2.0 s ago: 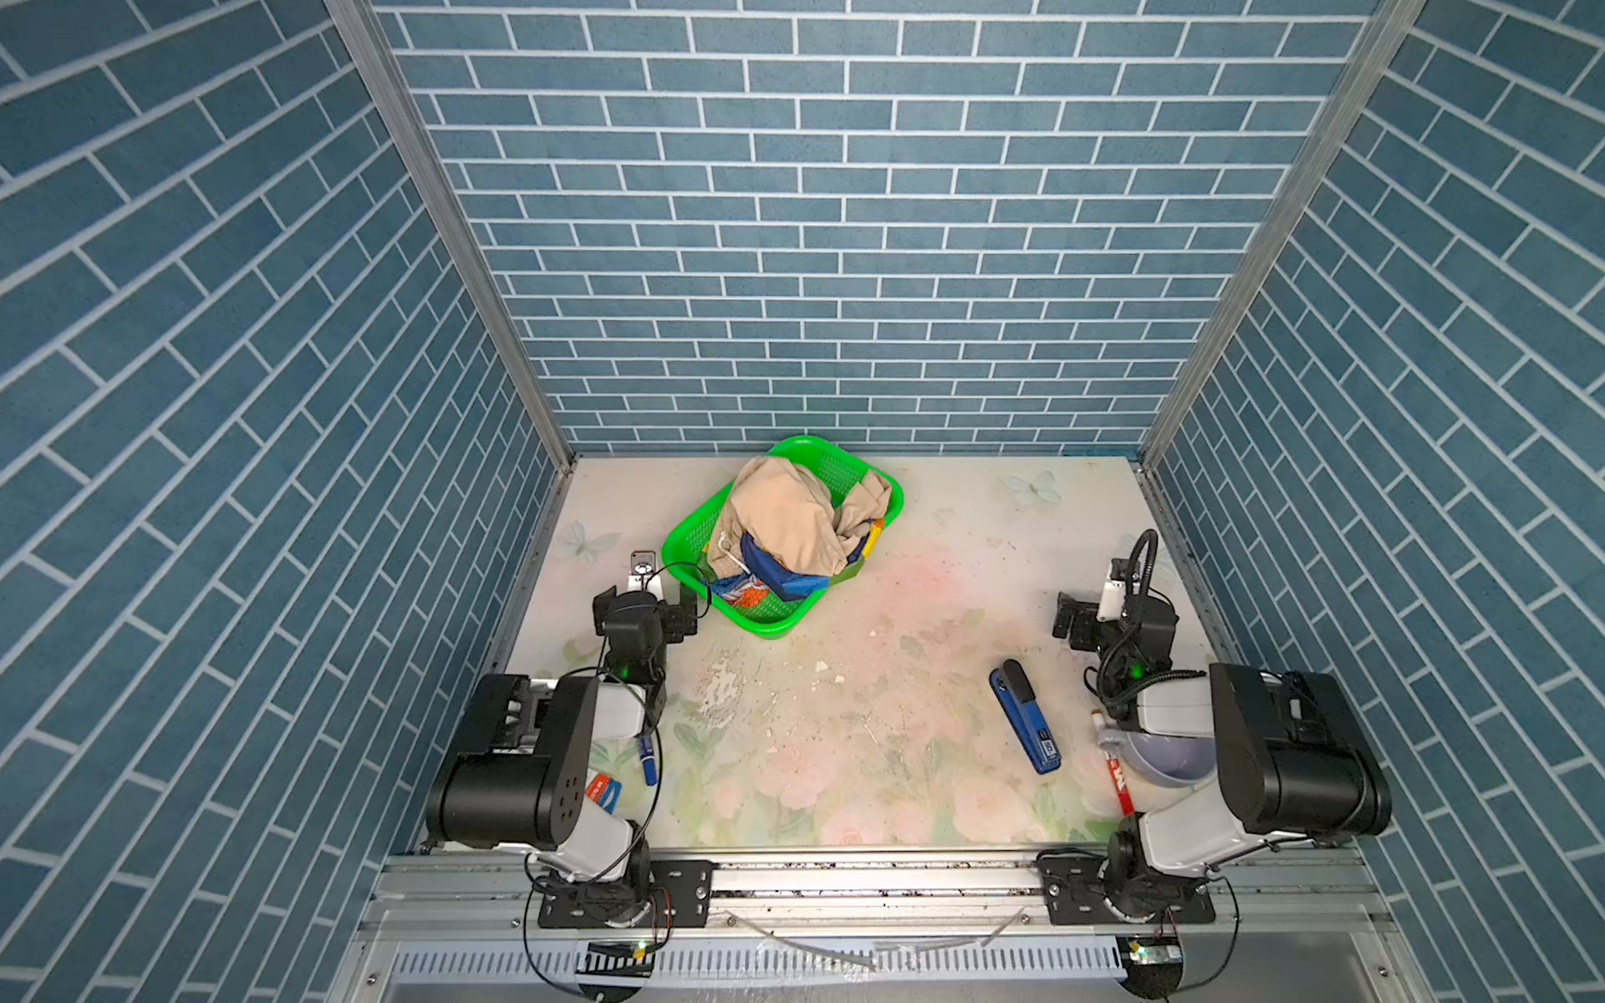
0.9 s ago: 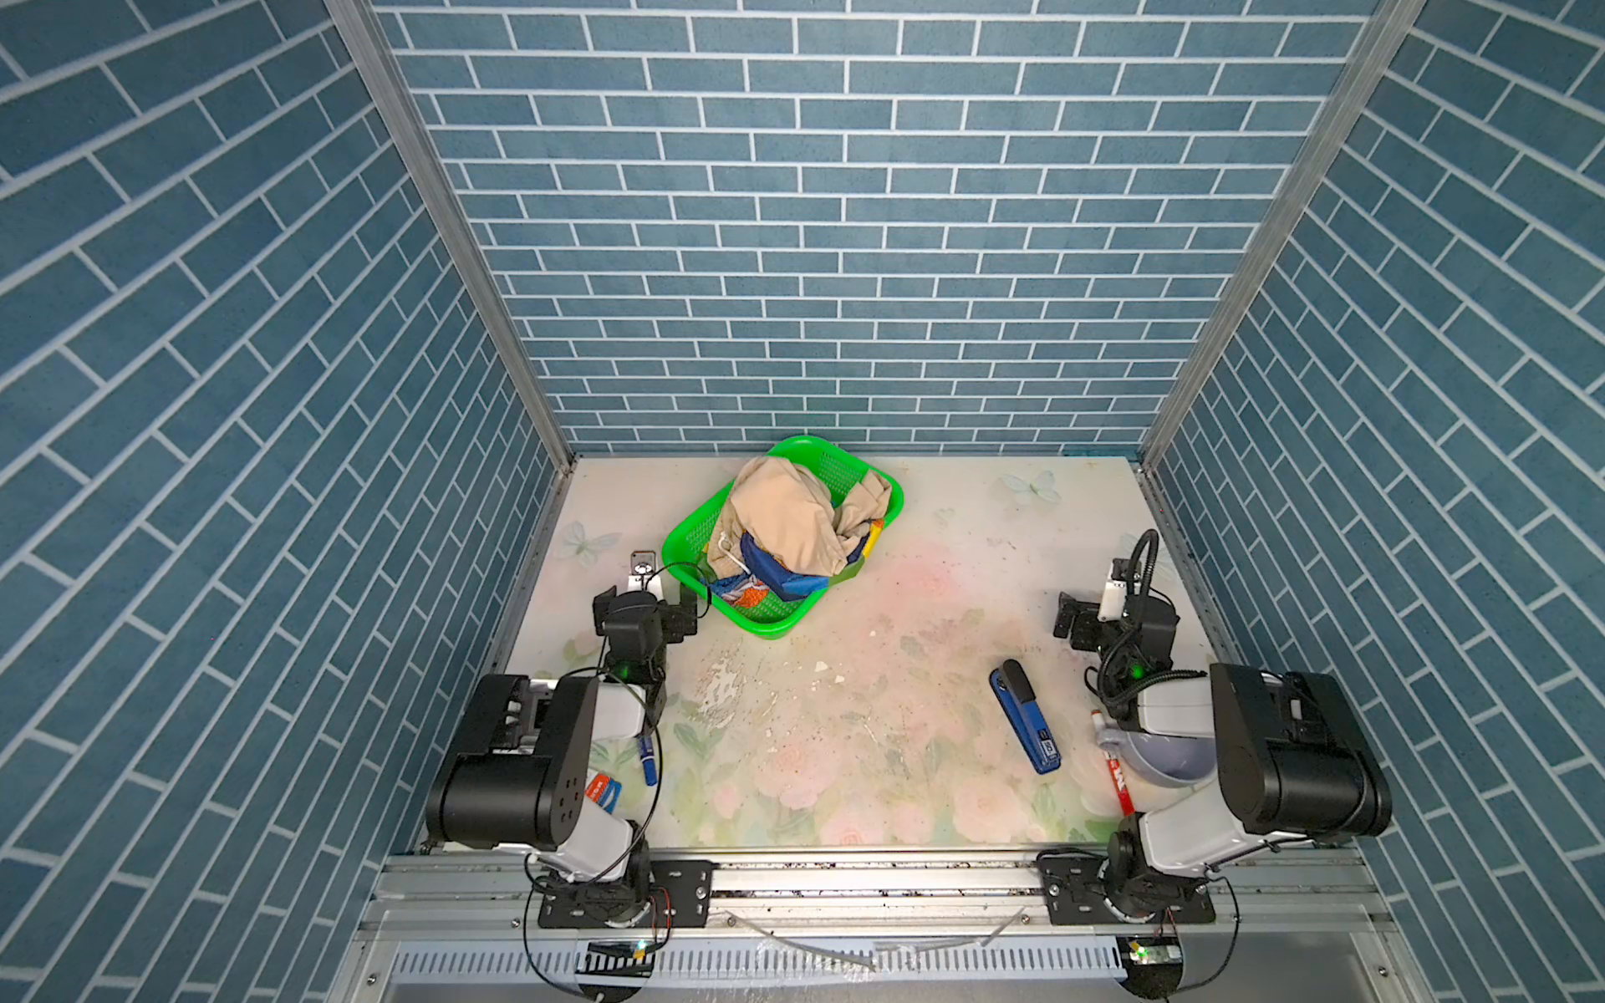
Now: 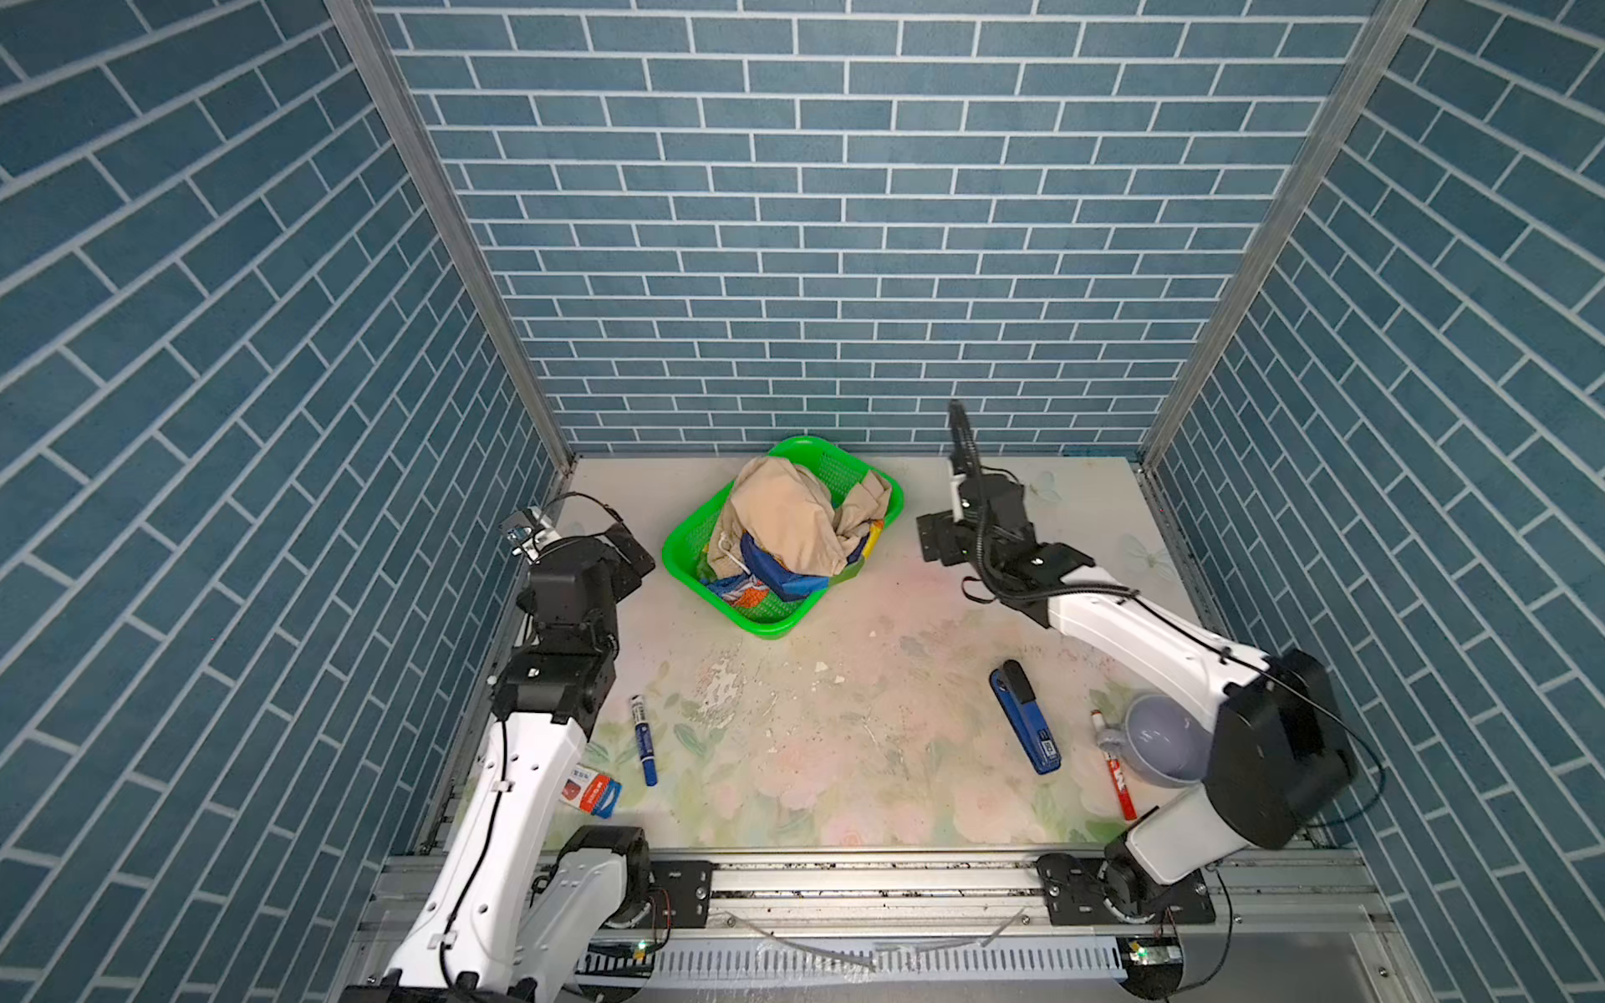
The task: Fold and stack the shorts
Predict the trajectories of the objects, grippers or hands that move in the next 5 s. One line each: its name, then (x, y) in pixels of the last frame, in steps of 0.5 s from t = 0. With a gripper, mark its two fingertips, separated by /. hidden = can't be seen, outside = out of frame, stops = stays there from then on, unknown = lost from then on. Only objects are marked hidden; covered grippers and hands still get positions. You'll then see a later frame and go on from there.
beige shorts: (793, 517) (793, 517) (788, 519) (810, 493) (901, 448) (1004, 445) (1055, 450) (1041, 451) (1028, 466) (1026, 479) (967, 488)
green plastic basket: (782, 537) (782, 537) (782, 537) (787, 537) (787, 539) (788, 539) (822, 550) (903, 577) (978, 569) (1053, 557) (1036, 557)
multicolored shorts: (787, 554) (787, 554) (787, 554) (795, 551) (795, 546) (796, 544) (828, 556) (905, 584) (980, 579) (1063, 562) (1037, 562)
robot's left gripper: (566, 571)/(623, 529) (603, 614)/(647, 585) (644, 613)/(682, 589) (674, 604)/(707, 585) (670, 601)/(705, 580) (679, 608)/(716, 588) (713, 598)/(732, 590) (791, 585)/(801, 582) (864, 569)/(872, 567) (935, 577)/(958, 572) (798, 535)/(834, 519)
robot's right gripper: (927, 518)/(987, 504) (793, 495)/(841, 473) (774, 515)/(784, 509) (792, 448)/(794, 447) (896, 338)/(899, 336) (1054, 340)/(1058, 338) (1087, 336)/(1091, 334) (1083, 339)/(1086, 337) (1063, 359)/(1067, 358) (1052, 378)/(1055, 376) (971, 379)/(974, 377)

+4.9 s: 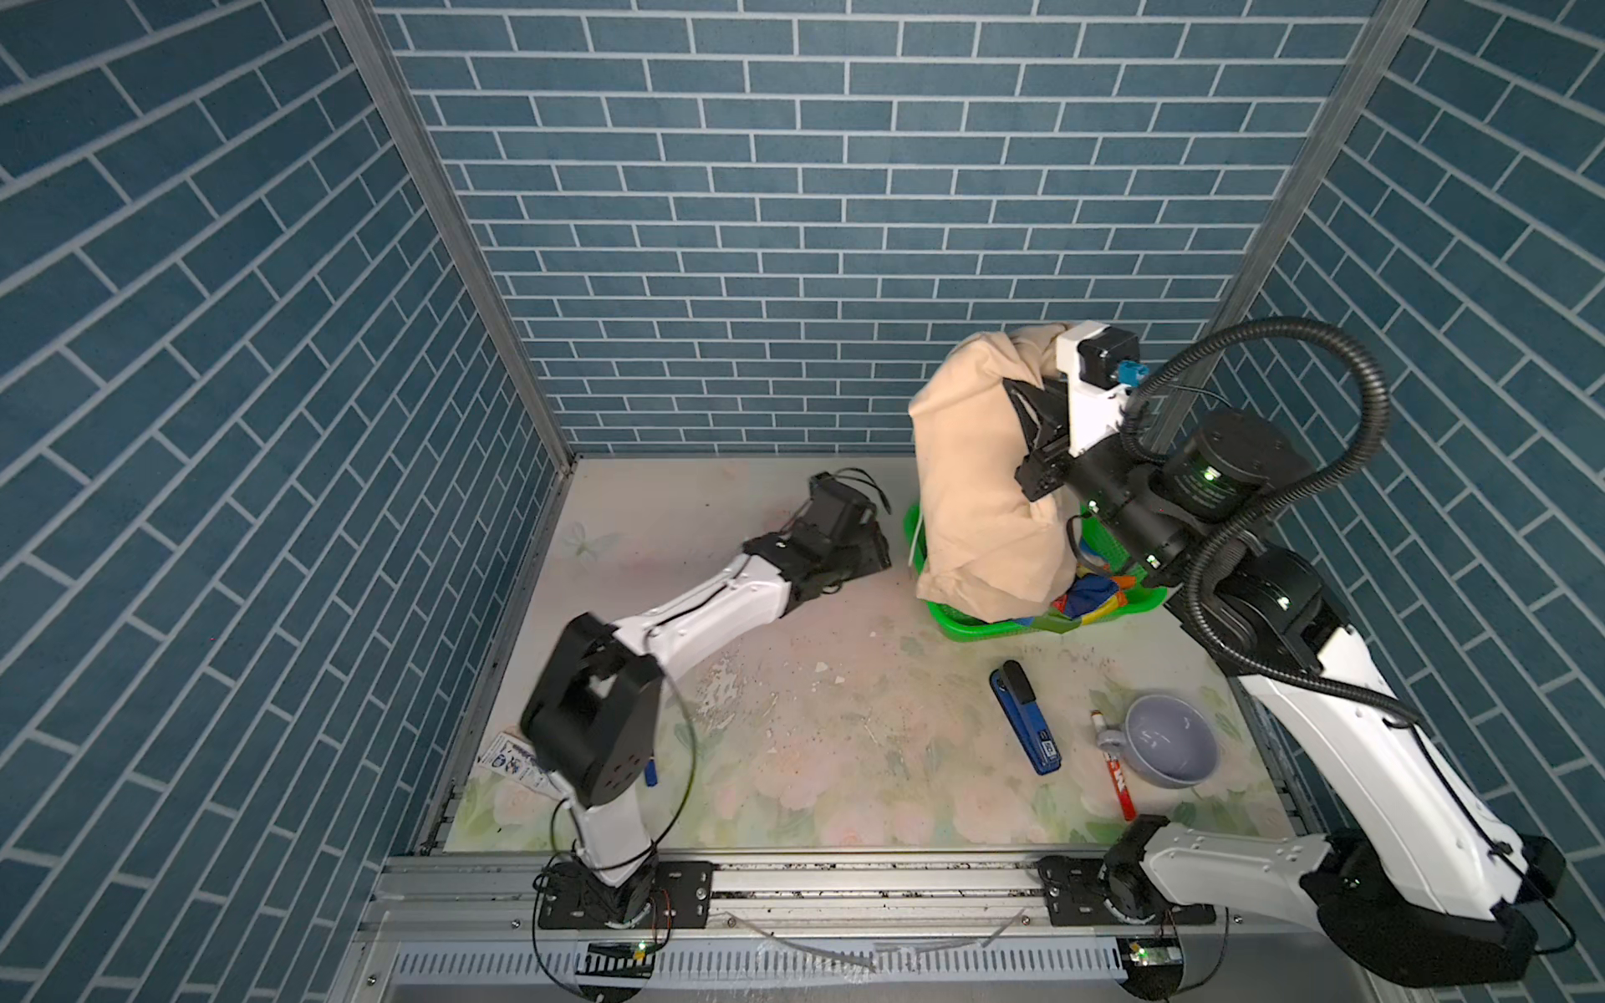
beige shorts: (991, 479) (873, 527) (838, 612) (830, 637) (840, 639) stops
multicolored shorts: (1038, 562) (1033, 562) (1033, 562) (1028, 564) (1018, 562) (1011, 559) (1016, 552) (1028, 540) (1039, 530) stops
robot's left gripper: (853, 555)/(888, 544) (622, 574)/(682, 543) (634, 592)/(697, 564) (701, 595)/(753, 577) (750, 588)/(793, 574) (754, 587)/(796, 573) (754, 589)/(796, 576) (760, 594)/(800, 580) (762, 592)/(802, 579) (764, 590)/(803, 576) (742, 584)/(785, 570)
robot's right gripper: (1005, 376)/(1008, 374) (827, 441)/(829, 440) (780, 534)/(807, 510) (905, 523)/(959, 509) (1009, 595)/(1071, 616) (1039, 616)/(1090, 657) (1062, 596)/(1083, 614) (1090, 559)/(1099, 564) (1097, 537)/(1106, 540) (1097, 509)/(1147, 517) (926, 505)/(975, 495)

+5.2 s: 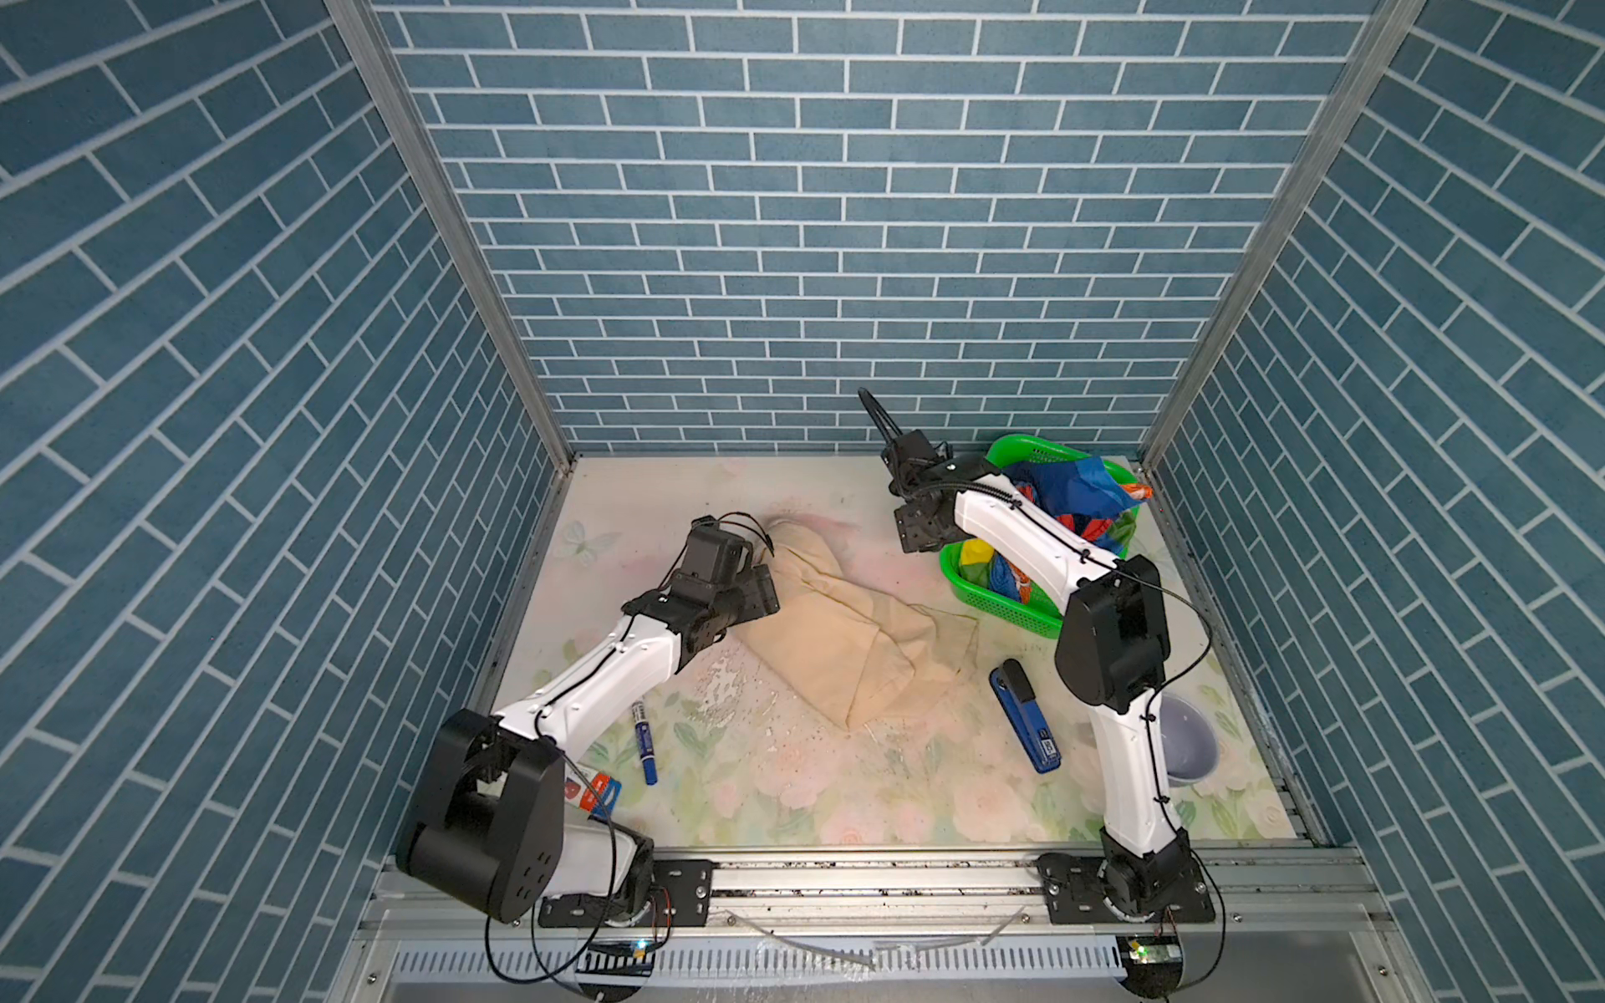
beige shorts: (845, 634) (847, 634) (850, 634) (850, 634) (849, 634) (845, 635) (850, 644) (864, 671) (868, 695) (870, 700) (828, 641)
green plastic basket: (1038, 534) (1058, 544) (1088, 559) (1116, 556) stops
multicolored shorts: (1053, 522) (1070, 529) (1098, 541) (1121, 539) stops
robot's left gripper: (729, 597)/(774, 584) (724, 616)/(769, 602) (721, 624)/(766, 610) (722, 626)/(766, 611) (717, 618)/(762, 604) (673, 634)/(725, 616) (646, 651)/(708, 629) (672, 651)/(730, 630) (704, 645)/(756, 625) (687, 649)/(742, 628) (680, 633)/(735, 612)
robot's right gripper: (917, 535)/(963, 525) (947, 593)/(966, 588) (1004, 620)/(1013, 617) (1033, 620)/(1041, 616) (1007, 590)/(1065, 566) (821, 547)/(871, 518) (782, 582)/(783, 581) (848, 647)/(870, 632) (849, 638)/(895, 617) (786, 633)/(787, 632) (747, 536)/(748, 535)

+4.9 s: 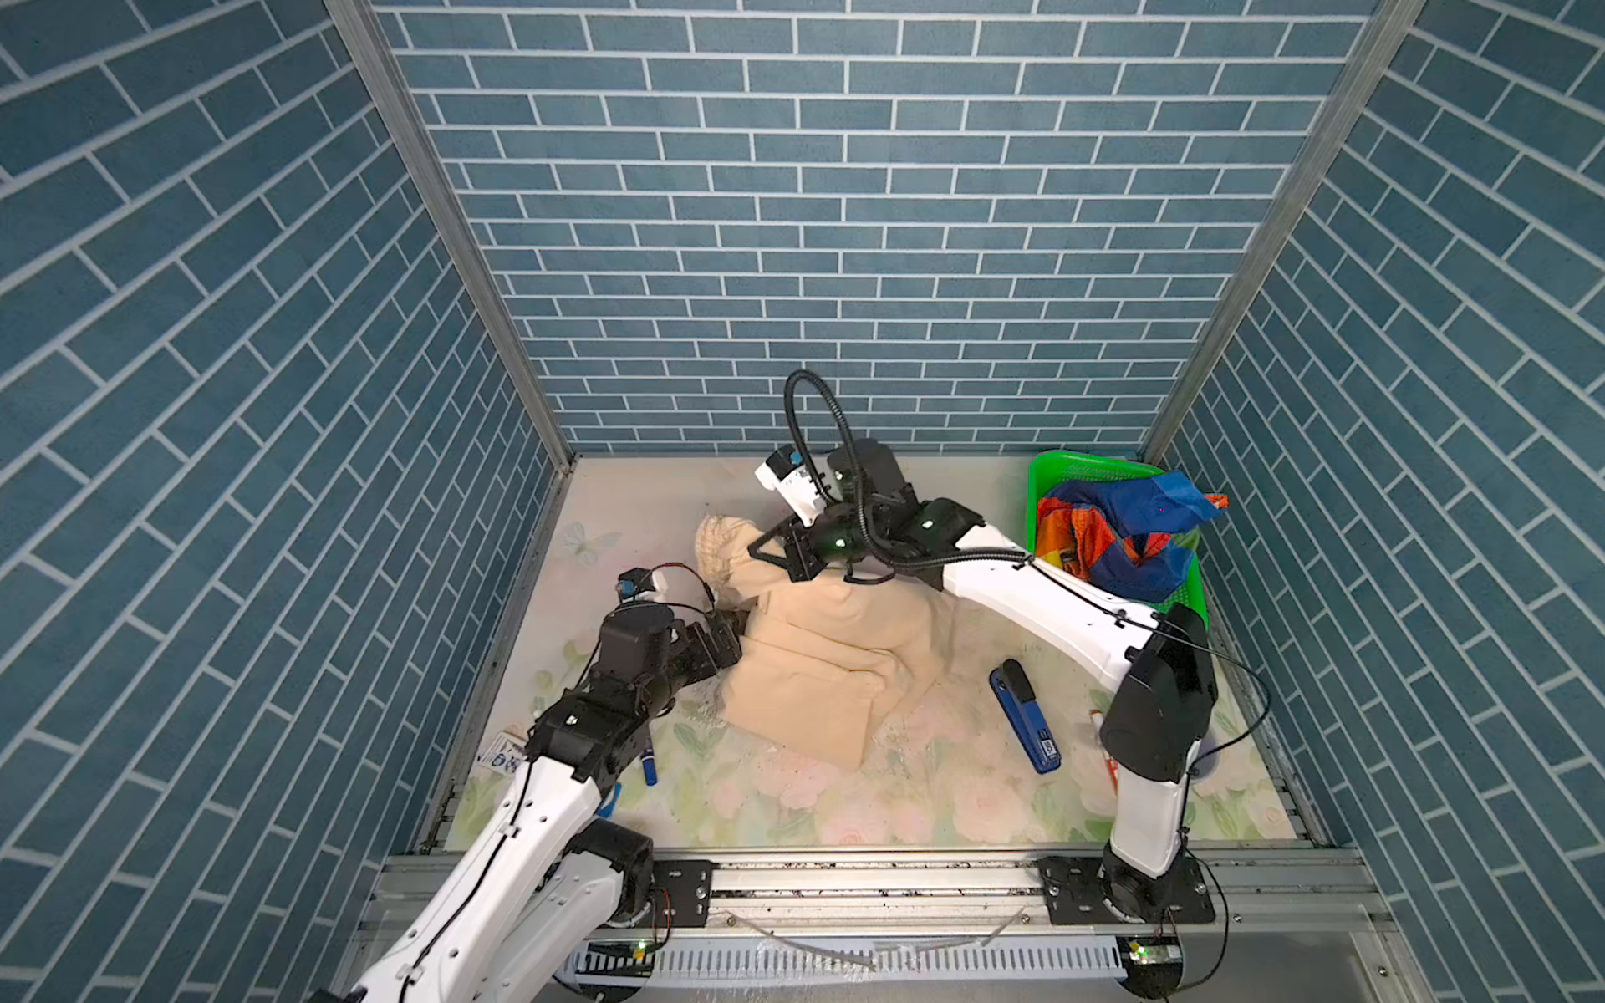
beige shorts: (828, 639) (828, 653) (830, 664) (835, 676) (858, 672) (884, 665) (872, 646) (816, 611) (795, 599) stops
robot's left gripper: (684, 639)/(738, 618) (641, 624)/(699, 601) (680, 612)/(731, 595) (711, 586)/(752, 568) (721, 581)/(761, 561) (740, 595)/(778, 574) (743, 589)/(780, 569) (723, 570)/(768, 550) (674, 577)/(725, 553) (632, 615)/(681, 582) (636, 634)/(679, 599)
robot's right gripper: (750, 551)/(752, 550) (792, 493)/(813, 487) (848, 558)/(900, 537) (879, 606)/(937, 572) (887, 613)/(944, 572) (857, 585)/(913, 548) (728, 389)/(766, 368) (749, 450)/(778, 443) (802, 603)/(834, 580) (780, 672)/(805, 636) (784, 661)/(784, 660)

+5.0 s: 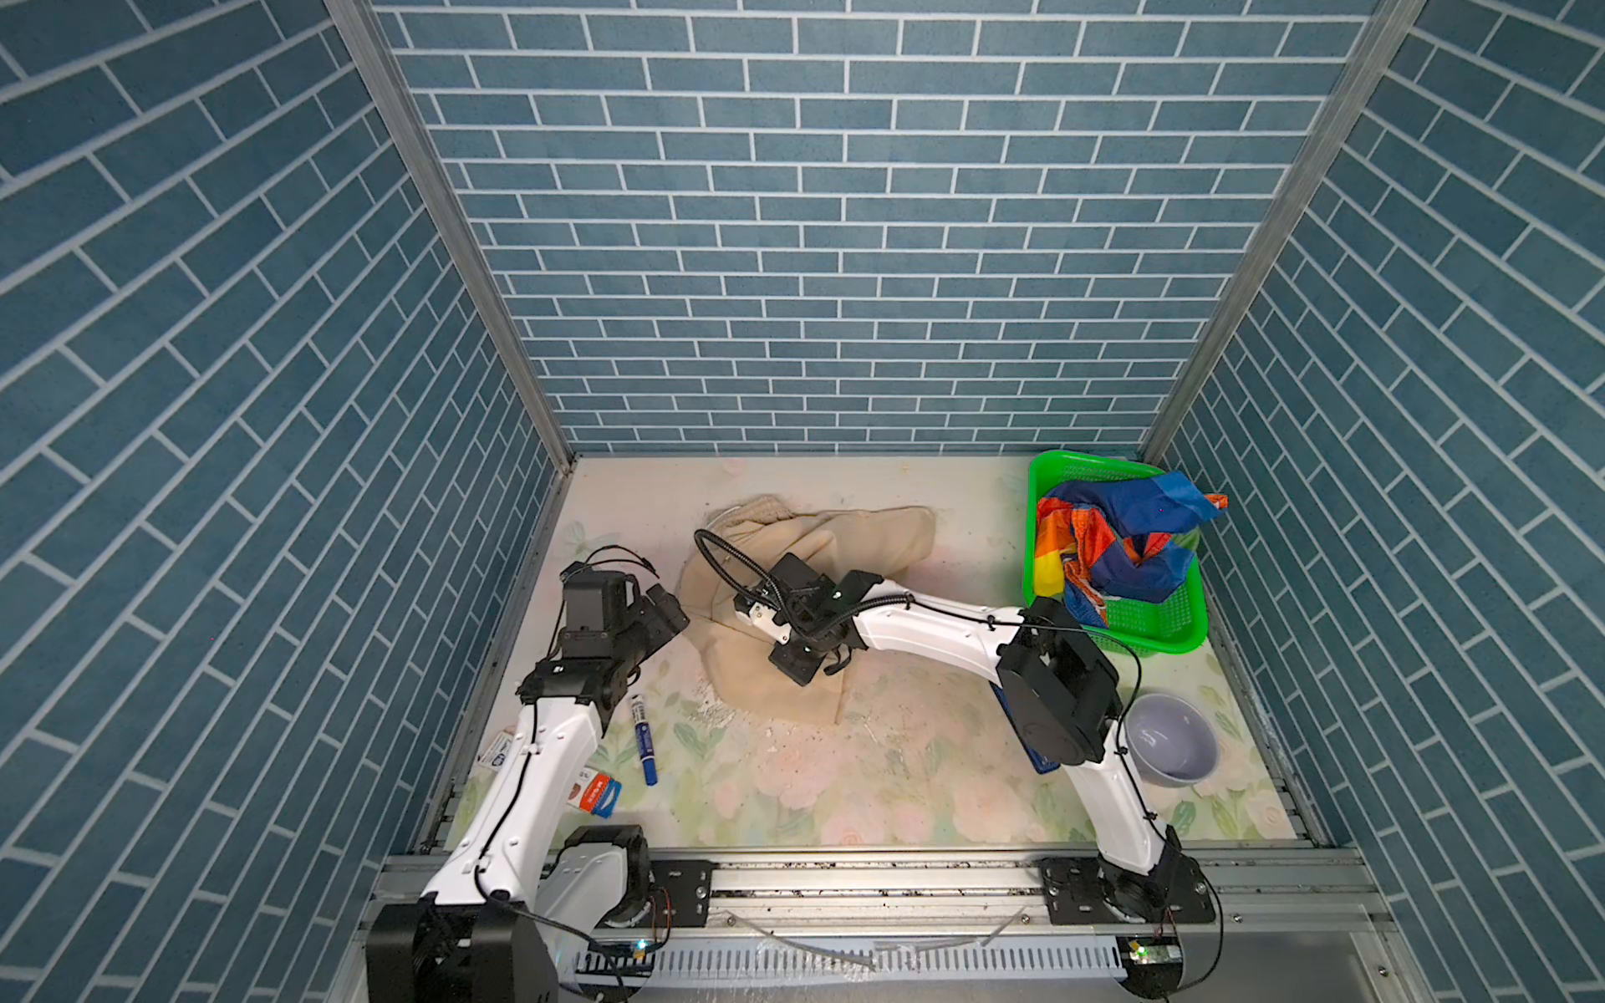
beige shorts: (795, 599) (826, 588) (860, 604) (862, 602) (865, 598) (843, 605) (822, 613) (818, 632) (819, 625) (830, 539) (833, 415)
robot's left gripper: (635, 634)/(678, 599) (660, 631)/(699, 597) (728, 620)/(750, 606) (734, 628)/(750, 616) (747, 565)/(748, 565) (659, 410)/(661, 409) (653, 519)/(654, 518) (659, 604)/(660, 604) (646, 602)/(647, 601) (669, 471)/(670, 470) (666, 286)/(666, 285)
robot's right gripper: (783, 661)/(784, 660) (879, 607)/(880, 606) (940, 602)/(941, 601) (942, 598)/(943, 598) (961, 576)/(962, 575) (987, 476)/(988, 476) (969, 574)/(970, 573) (917, 639)/(946, 632) (931, 655)/(949, 649) (972, 487)/(973, 487) (1022, 307)/(1024, 307)

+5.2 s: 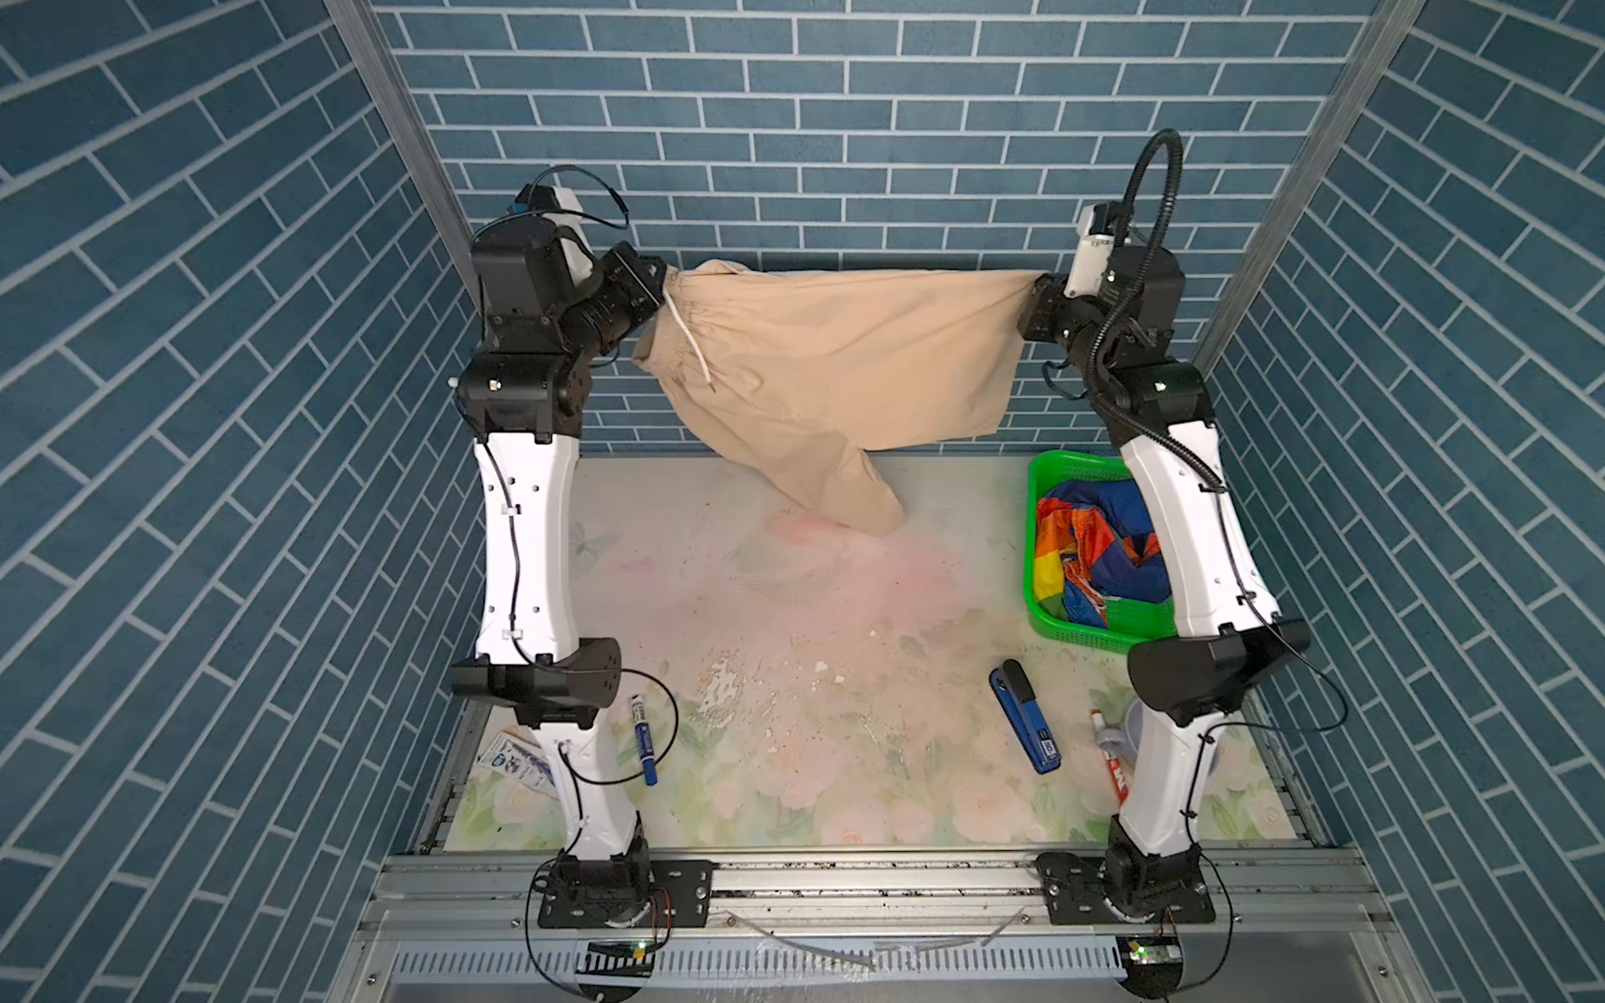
beige shorts: (833, 371) (823, 503) (821, 623) (818, 634) (818, 629) (819, 628) (825, 644) (825, 644) (825, 643) (825, 642) (828, 609)
robot's left gripper: (661, 270)/(662, 269) (661, 490)/(661, 490) (702, 725)/(703, 724) (707, 735)/(707, 734) (695, 696)/(696, 695) (700, 681)/(701, 680) (686, 722)/(703, 698) (684, 704)/(707, 675) (687, 658)/(704, 643) (698, 634)/(698, 634) (698, 566)/(698, 566)
robot's right gripper: (1040, 276)/(1041, 276) (1065, 493)/(1066, 493) (1069, 664)/(1070, 664) (1046, 647)/(1047, 648) (988, 581)/(988, 581) (1031, 616)/(1032, 616) (1066, 658)/(1102, 666) (962, 548)/(1004, 546) (916, 521)/(954, 515) (913, 522)/(949, 518) (908, 535)/(932, 533)

